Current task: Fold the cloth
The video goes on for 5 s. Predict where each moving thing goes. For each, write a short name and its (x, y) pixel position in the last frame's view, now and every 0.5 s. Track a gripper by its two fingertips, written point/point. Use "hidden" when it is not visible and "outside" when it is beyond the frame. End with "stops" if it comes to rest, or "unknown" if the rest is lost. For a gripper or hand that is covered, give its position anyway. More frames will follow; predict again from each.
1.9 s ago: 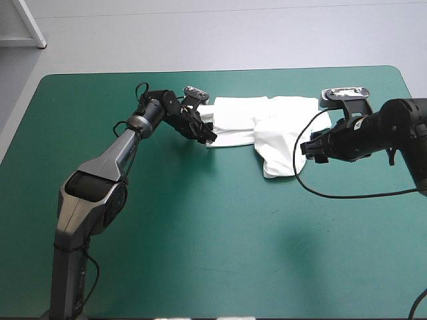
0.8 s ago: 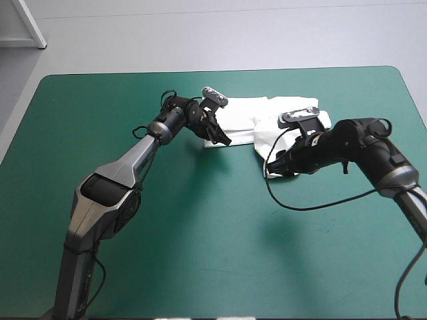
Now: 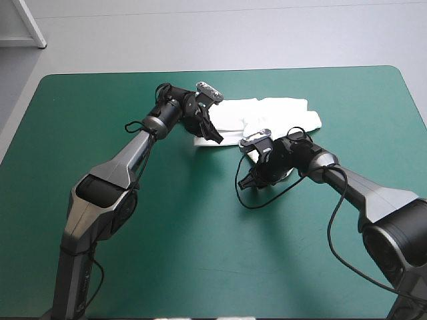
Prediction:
white T-shirt: (255, 131) (251, 128) (247, 108) (230, 79) (206, 71) (206, 110) (209, 123) (211, 134) stops
left gripper: (197, 127)/(200, 129) (194, 114)/(196, 117) (148, 47)/(151, 50) (123, 11)/(127, 14) outside (30, 11)/(33, 13) (87, 49)/(91, 50) (138, 81)/(142, 83) (122, 68)/(137, 71) (126, 94)/(144, 101) (148, 160)/(164, 174)
right gripper: (264, 178)/(268, 173) (268, 168)/(271, 166) (299, 72)/(302, 70) (323, 12)/(327, 10) outside (289, 11)/(293, 9) (267, 42)/(271, 40) (249, 70)/(254, 68) (263, 71)/(277, 66) (284, 91)/(300, 83) (311, 130)/(325, 119)

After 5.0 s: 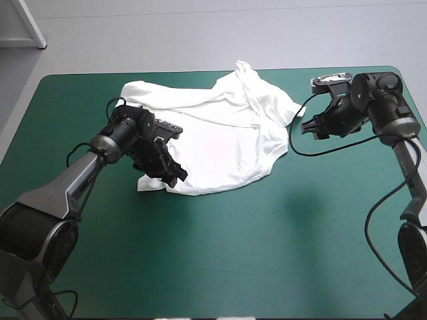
white T-shirt: (211, 134) (211, 134) (211, 134) (211, 134) (210, 131) (219, 96) (213, 73) (200, 76) (205, 97) (214, 113) (217, 132)
left gripper: (150, 167)/(165, 181) (154, 171)/(165, 181) (158, 176)/(164, 182) (161, 179)/(163, 182) (159, 173)/(162, 176) (137, 93)/(140, 96) (86, 28)/(90, 31) outside (36, 3)/(40, 6) (90, 17)/(94, 19) (126, 58)/(133, 60)
right gripper: (314, 133)/(327, 123) (301, 132)/(313, 122) (288, 131)/(298, 121) (278, 130)/(285, 121) (276, 122)/(278, 119) (280, 52)/(282, 50) (282, 16)/(284, 13) outside outside (264, 4)/(267, 1) (256, 33)/(264, 27)

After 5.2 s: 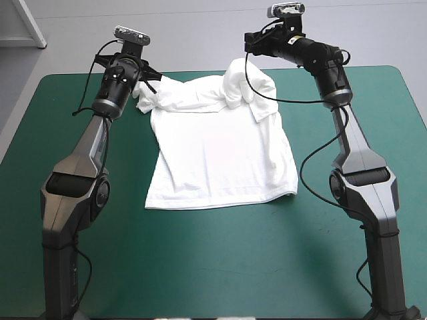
white T-shirt: (217, 142) (217, 142) (217, 142) (217, 142) (217, 142) (217, 142) (216, 142) (212, 141) (211, 141) (207, 139) (202, 126)
left gripper: (135, 81)/(143, 83) (129, 101)/(141, 106) (123, 122)/(138, 130) (121, 142)/(139, 152) (134, 159)/(149, 170) (147, 176)/(160, 187) (150, 185)/(158, 193) (137, 188)/(140, 190) (133, 188)/(136, 190) (131, 185)/(134, 187) (127, 152)/(129, 154)
right gripper: (251, 51)/(263, 43) (265, 86)/(277, 77) (278, 121)/(291, 110) (290, 151)/(303, 139) (295, 165)/(308, 153) (300, 179)/(313, 167) (300, 182)/(312, 169) (289, 179)/(300, 167) (276, 180)/(285, 170) (265, 178)/(269, 174) (261, 143)/(263, 140)

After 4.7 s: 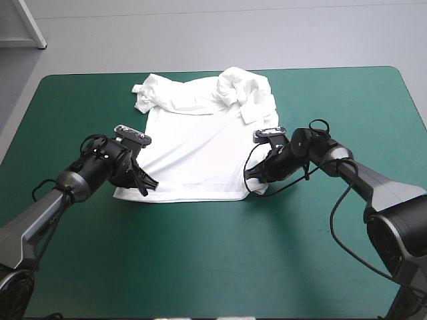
white T-shirt: (206, 139) (200, 119) (197, 78) (175, 87) (193, 116) (202, 120) (204, 135) stops
left gripper: (130, 183)/(133, 185) (125, 134)/(128, 136) (63, 26)/(67, 29) outside (87, 3)/(91, 5) (112, 31)/(116, 32) (101, 51)/(121, 52) (90, 60)/(111, 63) (92, 81)/(112, 86) (103, 134)/(118, 143) (112, 172)/(124, 183)
right gripper: (259, 177)/(262, 175) (261, 123)/(264, 120) (283, 27)/(286, 24) outside (250, 7)/(253, 5) (244, 25)/(248, 23) (250, 39)/(268, 32) (268, 67)/(286, 61) (273, 101)/(290, 93) (287, 149)/(301, 138) (295, 181)/(307, 170)

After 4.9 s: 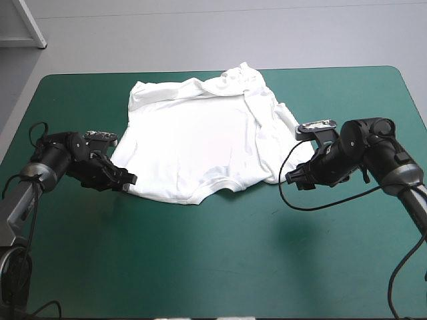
white T-shirt: (204, 137) (204, 136) (204, 136) (204, 129) (199, 99) (188, 71) (186, 76) (197, 101) (202, 127) (204, 143) (204, 154)
left gripper: (111, 172)/(123, 184) (117, 172)/(126, 181) (123, 173)/(128, 178) (125, 157)/(127, 160) (105, 81)/(107, 84) (70, 8)/(73, 11) outside outside outside (117, 52)/(120, 55) (133, 76)/(142, 81)
right gripper: (297, 183)/(310, 171) (290, 176)/(299, 167) (283, 169)/(289, 164) (276, 148)/(279, 145) (271, 78)/(274, 75) (278, 13)/(281, 11) outside outside outside (254, 43)/(257, 40) (248, 69)/(257, 64)

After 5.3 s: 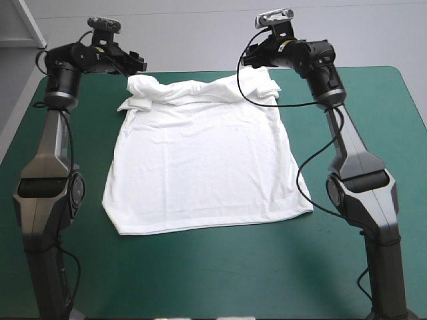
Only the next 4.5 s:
white T-shirt: (204, 153) (204, 153) (204, 153) (204, 153) (205, 153) (204, 153) (202, 145) (197, 130) (192, 113) (187, 97)
left gripper: (123, 64)/(141, 69) (96, 66)/(114, 70) (92, 151)/(108, 160) (104, 191)/(115, 200) (114, 202)/(118, 206) (117, 205)/(120, 207) (116, 179)/(119, 182) outside outside outside
right gripper: (250, 65)/(266, 57) (262, 81)/(278, 71) (288, 165)/(302, 152) (297, 195)/(310, 182) (294, 190)/(307, 179) (291, 193)/(297, 188) (281, 170)/(284, 167) outside outside outside

